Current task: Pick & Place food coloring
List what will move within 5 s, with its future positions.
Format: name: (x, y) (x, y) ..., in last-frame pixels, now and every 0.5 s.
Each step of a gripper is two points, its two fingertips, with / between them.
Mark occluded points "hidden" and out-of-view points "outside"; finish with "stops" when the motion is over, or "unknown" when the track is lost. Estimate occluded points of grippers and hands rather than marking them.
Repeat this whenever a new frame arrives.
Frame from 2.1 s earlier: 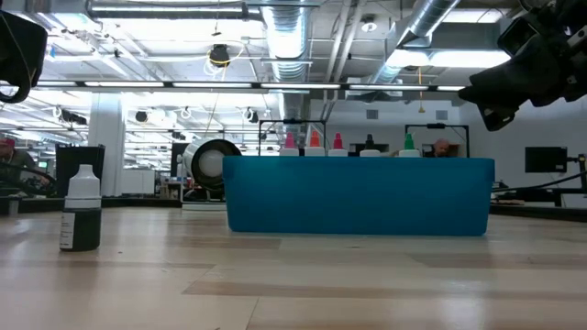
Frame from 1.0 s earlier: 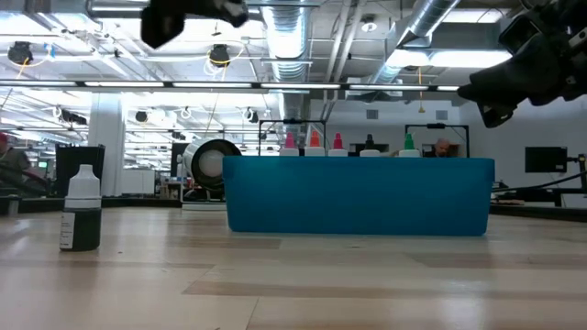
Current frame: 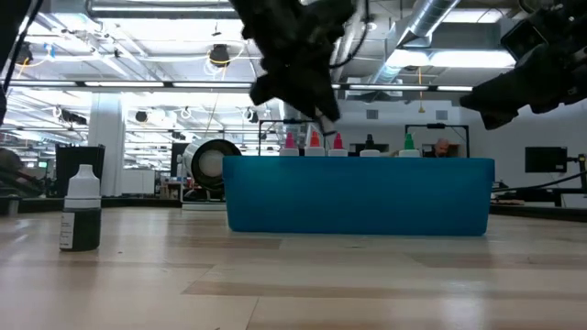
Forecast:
robot's left gripper: (331, 121)/(336, 117) (318, 148)/(324, 145) (292, 182)/(299, 182) (292, 199)/(298, 201) (293, 198)/(299, 200) (293, 196)/(299, 198) (288, 196)/(294, 198) (287, 197)/(295, 200) (287, 198)/(295, 201) (296, 175)/(304, 177) (218, 101)/(223, 104)
robot's right gripper: (469, 95)/(460, 102) (472, 105)/(462, 112) stops

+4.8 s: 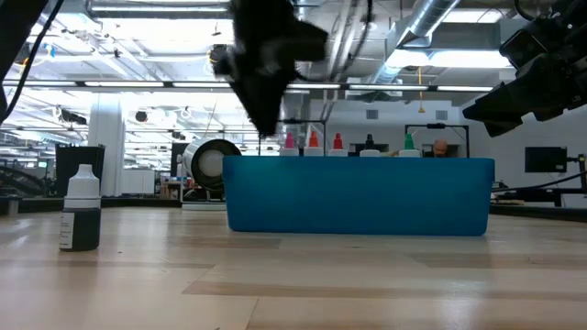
dark green food coloring bottle with white cap: (82, 210) (82, 210) (82, 210) (82, 210) (82, 210) (82, 210) (82, 210) (117, 167) (161, 114) (206, 61) (293, 67)
robot's left gripper: (266, 136)/(273, 138) (171, 75)/(175, 76) (48, 33)/(49, 20) (7, 101)/(7, 79) (24, 179)/(30, 159) (64, 209)/(73, 194) (101, 215)/(111, 210) (103, 214)/(108, 212) (106, 207)/(110, 205) (194, 70)/(201, 63) (309, 47)/(315, 42)
robot's right gripper: (473, 107)/(463, 114) (473, 107)/(463, 114) (473, 109)/(464, 116) (473, 109)/(464, 116) (474, 111)/(465, 118) (476, 117)/(467, 124) (479, 126)/(470, 132) stops

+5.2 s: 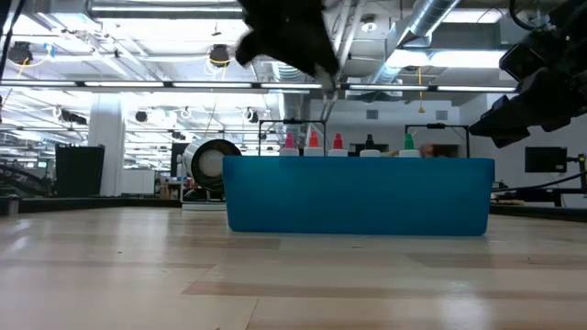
dark green food coloring bottle with white cap: (326, 83) (331, 151) hidden hidden hidden hidden hidden hidden hidden hidden hidden
robot's left gripper: (327, 74)/(333, 69) (337, 140)/(343, 139) (333, 187)/(340, 188) (326, 192)/(333, 193) (322, 194)/(329, 195) (324, 197)/(330, 198) (324, 204)/(331, 206) (319, 206)/(331, 210) (307, 180)/(322, 183) (312, 89)/(328, 79) (248, 41)/(258, 31)
robot's right gripper: (479, 126)/(470, 132) (480, 130)/(471, 136) (483, 136)/(473, 142) (484, 138)/(474, 143) (484, 138)/(474, 143) (484, 138)/(474, 143) (483, 136)/(474, 142) stops

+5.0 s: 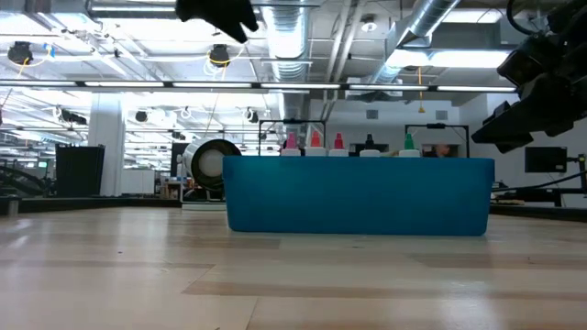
robot's left gripper: (248, 41)/(258, 31) (226, 54)/(233, 40) (173, 69)/(174, 50) (159, 92)/(158, 74) (174, 101)/(172, 83) (163, 88)/(159, 71) (152, 88)/(147, 71) stops
robot's right gripper: (482, 133)/(472, 139) (513, 109)/(498, 119) (527, 71)/(510, 84) (526, 74)/(509, 86) (522, 67)/(505, 79) (529, 73)/(511, 85) (526, 60)/(508, 71) (528, 66)/(509, 77) (529, 62)/(516, 81) stops

